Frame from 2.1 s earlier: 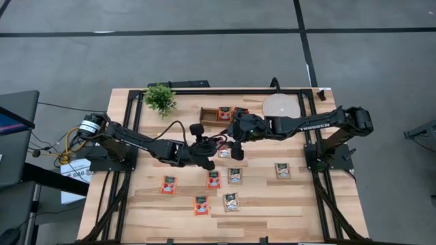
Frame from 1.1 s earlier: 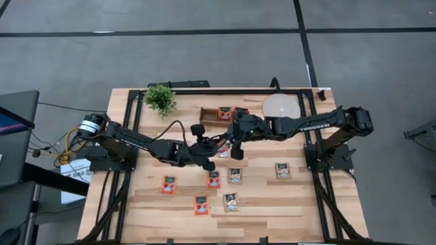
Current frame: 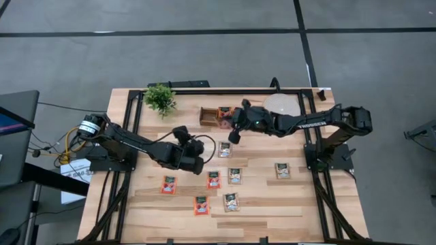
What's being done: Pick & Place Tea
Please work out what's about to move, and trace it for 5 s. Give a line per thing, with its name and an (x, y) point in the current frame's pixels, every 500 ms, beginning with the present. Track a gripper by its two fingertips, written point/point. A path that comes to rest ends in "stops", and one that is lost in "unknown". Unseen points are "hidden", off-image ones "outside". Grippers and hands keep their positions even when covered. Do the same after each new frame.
orange tea packet: (225, 122) (223, 112) stops
robot's left gripper: (195, 135)/(198, 142) (193, 135)/(196, 141) (194, 135)/(197, 141) (195, 136)/(198, 142) (195, 136)/(198, 142) (195, 136)/(198, 142) (195, 137)/(198, 143) (192, 155)/(193, 162) (186, 166)/(188, 173) (182, 167)/(184, 174) (178, 164)/(178, 172)
robot's right gripper: (222, 118)/(222, 118) (225, 107)/(225, 107) (226, 105)/(226, 105) (227, 105)/(227, 105) (227, 107)/(227, 107) (227, 107)/(227, 106) (226, 108)/(228, 105) (224, 137)/(225, 133) (225, 166)/(225, 162) (217, 173)/(216, 169) (216, 174)/(216, 168)

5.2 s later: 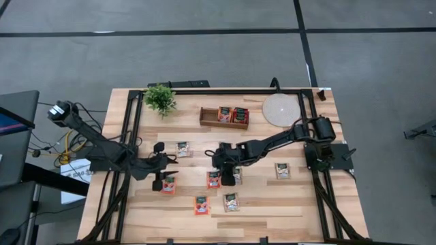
robot's right gripper: (217, 173)/(216, 165) (216, 175)/(215, 168) (217, 171)/(217, 170) (217, 169)/(217, 169) (214, 160)/(214, 160) (220, 135)/(220, 135) (229, 112)/(229, 112) (228, 110)/(228, 110) (226, 110)/(226, 110) (228, 113)/(228, 113) (227, 115)/(228, 113)

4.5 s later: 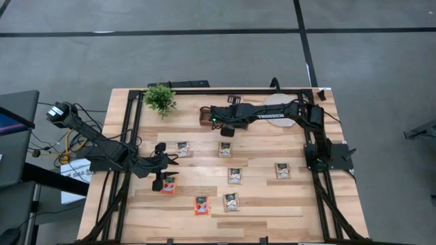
robot's left gripper: (179, 165)/(179, 173) (179, 165)/(179, 173) (179, 166)/(178, 174) (175, 175)/(175, 182) (172, 175)/(173, 182) (170, 172)/(171, 179) (169, 174)/(170, 180) (171, 174)/(172, 178) (173, 174)/(173, 174) (173, 172)/(173, 175) (176, 169)/(176, 174)
robot's right gripper: (228, 113)/(228, 113) (227, 115)/(228, 113) (232, 111)/(233, 107) (239, 136)/(239, 132) (245, 147)/(245, 143) (245, 156)/(246, 151) (246, 159)/(246, 155) stops

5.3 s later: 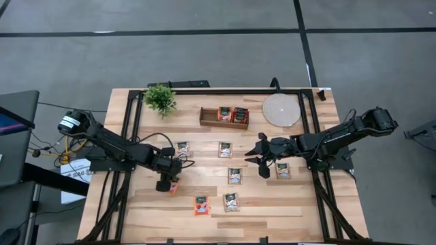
orange tea packet: (172, 185) (173, 182) (175, 178) (176, 176) (176, 175) (176, 175) stops
robot's left gripper: (175, 171)/(175, 176) (174, 173)/(174, 177) (174, 170)/(175, 173) (176, 167)/(176, 170) (174, 164)/(174, 168) (174, 164)/(174, 167) (173, 166)/(173, 168) (174, 164)/(174, 164) stops

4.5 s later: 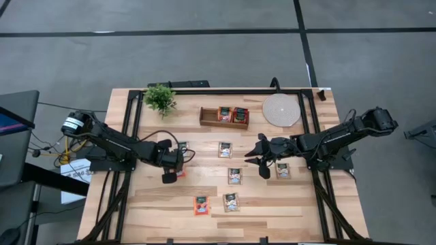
orange tea packet: (177, 171) (177, 171) (177, 171) (177, 171) (178, 171) (178, 169) (183, 166) (197, 155) (202, 152) (208, 148) (212, 147)
robot's left gripper: (175, 163)/(175, 163) (176, 164)/(176, 164) (175, 162)/(175, 162) (173, 159)/(174, 165) (175, 161)/(176, 166) (175, 164)/(175, 164) (179, 164)/(179, 164) (201, 152)/(201, 152) (210, 147)/(210, 147) stops
robot's right gripper: (244, 161)/(244, 157) (244, 161)/(244, 157) (244, 161)/(244, 157) (244, 161)/(244, 157) (244, 161)/(244, 157) (244, 161)/(244, 157) (242, 160)/(242, 156) (238, 157)/(238, 151) (221, 156)/(220, 145) (214, 154)/(214, 144) (214, 151)/(214, 146)

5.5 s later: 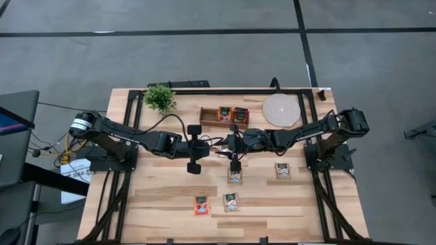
orange tea packet: (213, 146) (214, 146) (215, 146) (216, 146) (217, 144) (216, 120) (220, 111) (222, 110) (224, 111) stops
robot's left gripper: (208, 147)/(208, 147) (210, 148)/(210, 148) (211, 148)/(211, 148) (212, 148)/(212, 148) (211, 146)/(211, 149) (183, 135)/(184, 140) (174, 144)/(176, 148) (177, 149)/(179, 154) stops
robot's right gripper: (215, 152)/(215, 146) (216, 150)/(216, 141) (216, 148)/(216, 143) (216, 146)/(216, 146) (216, 142)/(216, 142) (216, 115)/(216, 115) (221, 107)/(221, 107) (225, 105)/(225, 105) stops

